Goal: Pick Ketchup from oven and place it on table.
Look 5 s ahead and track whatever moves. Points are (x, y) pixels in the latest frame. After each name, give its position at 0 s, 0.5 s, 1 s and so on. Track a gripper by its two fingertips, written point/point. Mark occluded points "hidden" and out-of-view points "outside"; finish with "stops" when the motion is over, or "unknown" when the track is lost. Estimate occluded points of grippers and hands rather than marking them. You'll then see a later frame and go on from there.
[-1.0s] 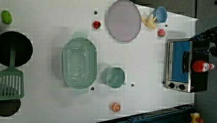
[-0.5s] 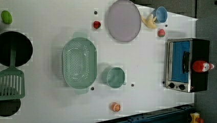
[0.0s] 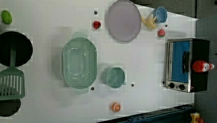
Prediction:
red ketchup bottle: (202, 66) (202, 66) (203, 66) (204, 64) (205, 63) hidden (194, 52) (161, 57) (147, 62) (140, 63) (138, 60)
black robot gripper: outside outside outside outside (207, 56)/(206, 69) outside outside (154, 55)/(167, 64) (142, 59)/(152, 68) (141, 56)/(150, 65) outside

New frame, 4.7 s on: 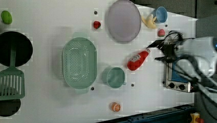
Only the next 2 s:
black robot gripper: (146, 48)/(155, 59) outside (198, 38)/(202, 57) (192, 41)/(199, 58) (198, 39)/(203, 58)

